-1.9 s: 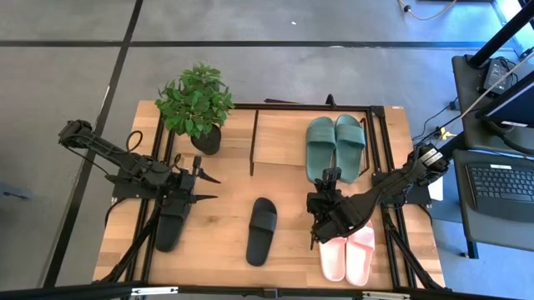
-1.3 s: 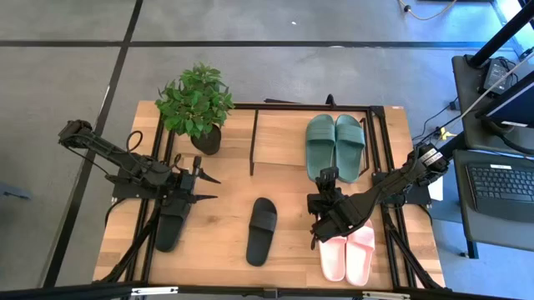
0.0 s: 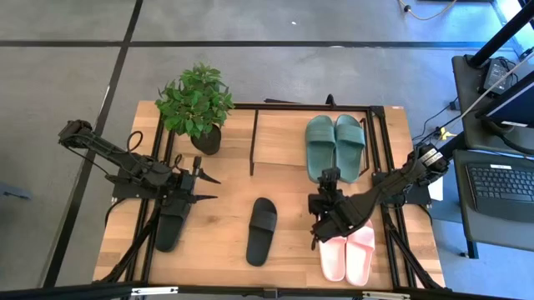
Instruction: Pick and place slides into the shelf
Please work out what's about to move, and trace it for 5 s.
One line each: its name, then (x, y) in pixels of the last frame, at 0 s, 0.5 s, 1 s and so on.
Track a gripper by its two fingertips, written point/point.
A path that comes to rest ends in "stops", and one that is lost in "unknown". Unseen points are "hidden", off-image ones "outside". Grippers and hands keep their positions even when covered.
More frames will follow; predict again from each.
black slide: (261, 232) (261, 232) (261, 232) (261, 232) (261, 232) (261, 232) (262, 232) (266, 232) (269, 232) (268, 202) (279, 162)
robot's right gripper: (319, 188)/(319, 179) (316, 189)/(320, 179) (318, 214)/(322, 203) (304, 227)/(307, 216) (281, 230)/(282, 218) (267, 234)/(266, 223) (265, 229)/(265, 220) (269, 219)/(269, 217) (270, 219)/(270, 219) (276, 188)/(276, 188) (286, 150)/(286, 150)

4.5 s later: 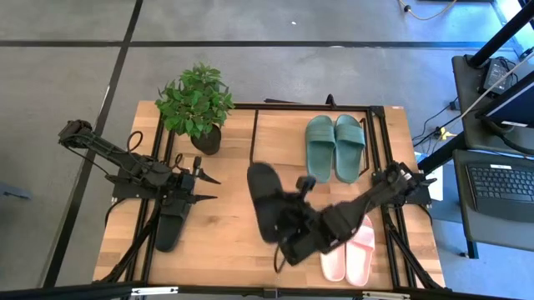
black slide: (268, 202) (279, 162) (289, 150) (292, 148) stops
robot's right gripper: (276, 188)/(276, 188) (286, 150)/(286, 150) (301, 135)/(301, 135) (299, 133)/(299, 133) (299, 134)/(299, 134) (299, 136)/(299, 135) (298, 138)/(300, 134) (298, 138)/(301, 134) (298, 141)/(301, 136) stops

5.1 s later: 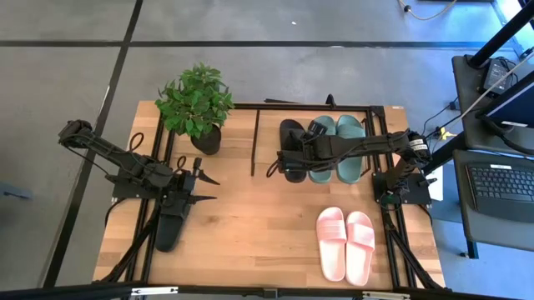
robot's right gripper: (298, 145)/(301, 139) (291, 146)/(298, 132) (288, 156)/(292, 141) (288, 156)/(289, 142) (291, 161)/(291, 147) (289, 159)/(290, 145) (286, 160)/(287, 145) (297, 176)/(297, 159) (326, 174)/(329, 158) (335, 173)/(337, 158) (337, 173)/(339, 157)

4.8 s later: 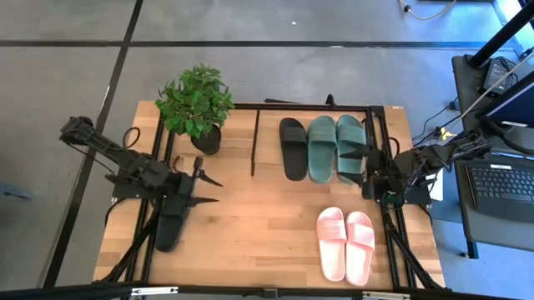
black slide: (174, 219) (174, 219) (174, 219) (174, 219) (177, 220) (193, 223) (209, 226) (229, 216) (257, 163) (262, 151) (268, 138)
robot's left gripper: (223, 187)/(220, 200) (212, 199)/(209, 211) (187, 211)/(186, 223) (173, 206)/(173, 217) (173, 203)/(175, 211) (173, 206)/(173, 206) (189, 215)/(189, 215) (229, 199)/(229, 199) (256, 136)/(256, 136) (263, 122)/(263, 122) (267, 119)/(267, 119)

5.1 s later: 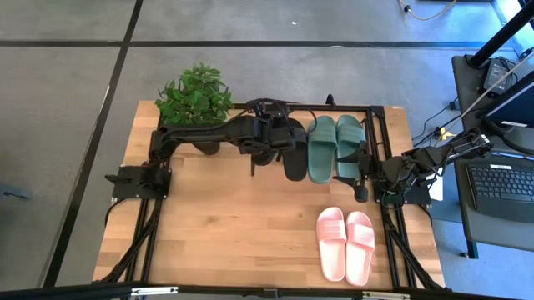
black slide: (269, 136) (264, 137) (264, 137) (263, 137) (261, 138) stops
robot's left gripper: (267, 117)/(267, 117) (256, 119)/(256, 119) (257, 120)/(257, 120) (260, 121)/(261, 123) (261, 123)/(262, 126) (262, 124)/(264, 132) (266, 127)/(269, 136) (259, 126)/(261, 135) (256, 135)/(257, 144) (230, 135)/(232, 144) (238, 141)/(241, 150)

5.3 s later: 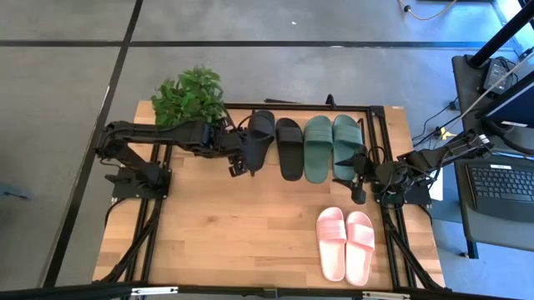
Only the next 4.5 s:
robot's left gripper: (241, 142)/(244, 150) (241, 142)/(244, 150) (238, 142)/(242, 150) (242, 142)/(246, 150) (247, 141)/(250, 149) (248, 135)/(252, 143) (246, 130)/(250, 138) (243, 126)/(247, 134) (254, 115)/(258, 123) (249, 107)/(254, 113)
robot's right gripper: (333, 179)/(335, 165) (333, 179)/(335, 165) (333, 179)/(335, 165) (333, 179)/(335, 165) (333, 179)/(335, 165) (333, 179)/(335, 165) (331, 178)/(333, 164) (330, 177)/(331, 161) (338, 153)/(342, 136) (360, 122)/(368, 105)

